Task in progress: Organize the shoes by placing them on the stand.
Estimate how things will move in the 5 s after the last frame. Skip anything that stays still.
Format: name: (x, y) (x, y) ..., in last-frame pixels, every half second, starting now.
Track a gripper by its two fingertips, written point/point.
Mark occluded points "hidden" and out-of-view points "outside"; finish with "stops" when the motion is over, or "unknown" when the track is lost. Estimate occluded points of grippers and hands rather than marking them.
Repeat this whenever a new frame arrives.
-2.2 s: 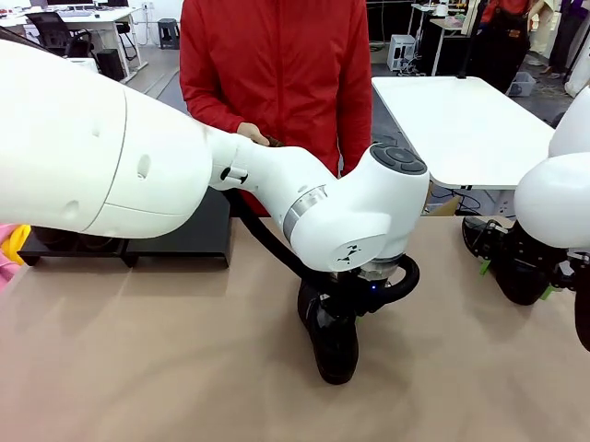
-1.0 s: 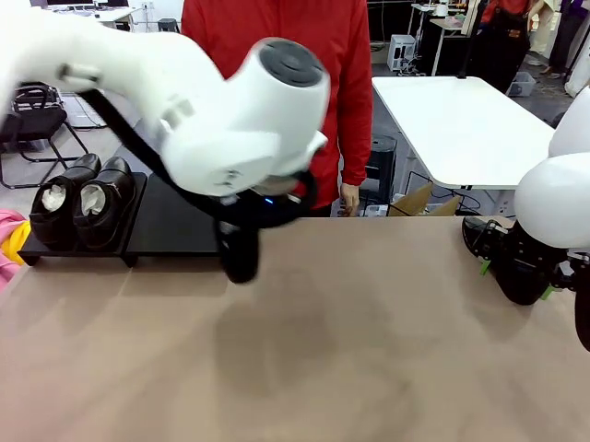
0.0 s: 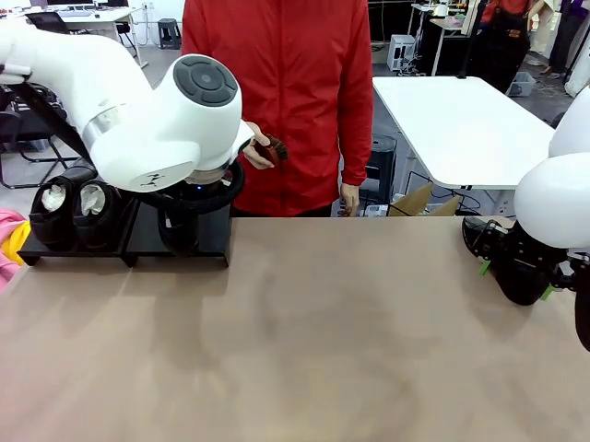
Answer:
black leather shoe: (181, 200) (170, 195) (162, 193) (157, 197) (156, 202) (156, 203) (156, 203) (156, 203) (156, 203) (156, 203) hidden
robot's left gripper: (199, 204)/(197, 204) (175, 186)/(173, 186) (175, 192)/(173, 192) (169, 195)/(167, 194) (169, 200)/(167, 200) (178, 201)/(155, 197) (176, 197)/(151, 193) (178, 201)/(153, 196) (174, 161)/(148, 155) (226, 170)/(199, 163) (260, 248)/(234, 243)

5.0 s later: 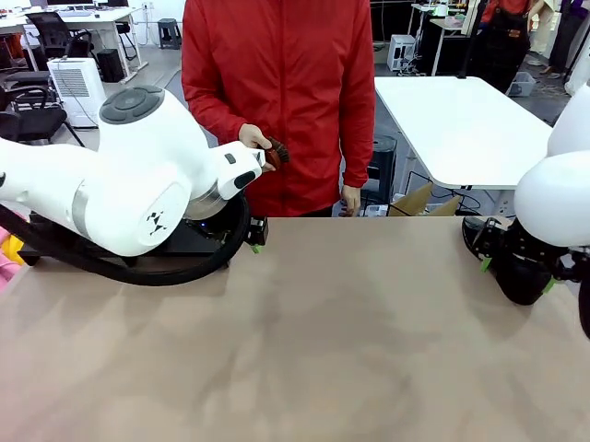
black leather shoe: (507, 261) (507, 261) (507, 261) (507, 261) (507, 261) (507, 261) (507, 261) (513, 257) (510, 233) (440, 265) (404, 295)
robot's left gripper: (260, 248)/(234, 243) (262, 232)/(236, 228) stops
robot's right gripper: (542, 288)/(486, 267) (541, 233)/(491, 229) (513, 243)/(468, 235) (510, 249)/(466, 244) (507, 256)/(465, 255) (510, 263)/(479, 262) (500, 262)/(491, 262) (501, 260)/(499, 260) (500, 227)/(497, 226) (412, 267)/(410, 266) (369, 312)/(367, 312)

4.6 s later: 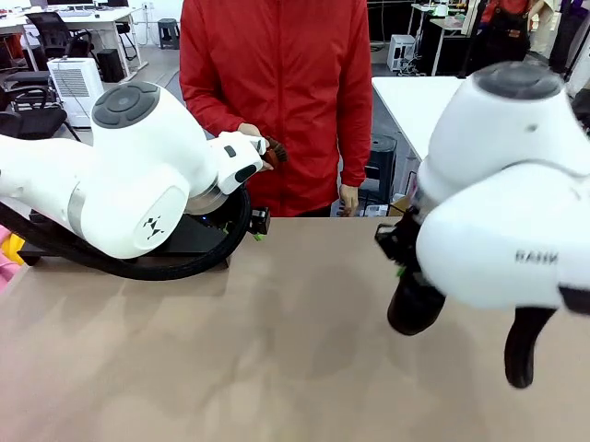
black leather shoe: (423, 274) (400, 300) (380, 322) stops
robot's left gripper: (261, 235)/(236, 231) (261, 235)/(236, 230) (261, 235)/(236, 230) (261, 235)/(236, 230) (261, 235)/(236, 230) (261, 235)/(236, 230) (272, 242)/(247, 237) (342, 291)/(311, 289) (376, 313)/(344, 313) (383, 326)/(352, 325) (376, 334)/(349, 334)
robot's right gripper: (400, 277)/(397, 276) (368, 316)/(366, 316) (373, 317)/(366, 317) (388, 303)/(357, 296) (422, 299)/(370, 283) (410, 300)/(359, 284) (441, 290)/(390, 269) (520, 290)/(471, 258) (515, 288)/(467, 257) stops

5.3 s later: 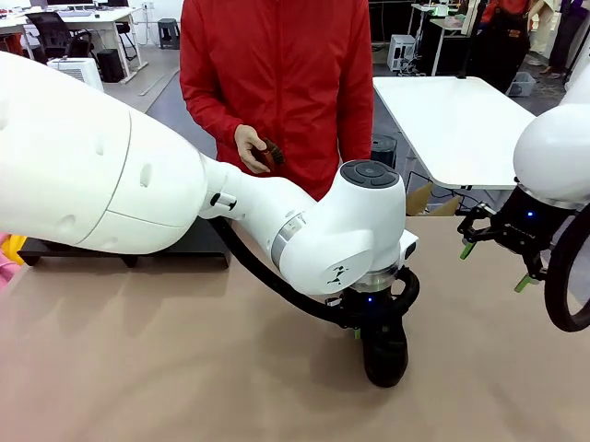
black leather shoe: (377, 325) (378, 324) (326, 273) (281, 242) (239, 217) (205, 198) (205, 202) stops
robot's left gripper: (374, 335)/(359, 335) (366, 333)/(363, 333) (328, 295)/(325, 295) (215, 210)/(212, 210) (190, 205)/(187, 205) (193, 201)/(190, 201) (194, 207)/(191, 207) (196, 200)/(173, 199) (205, 186)/(170, 184) stops

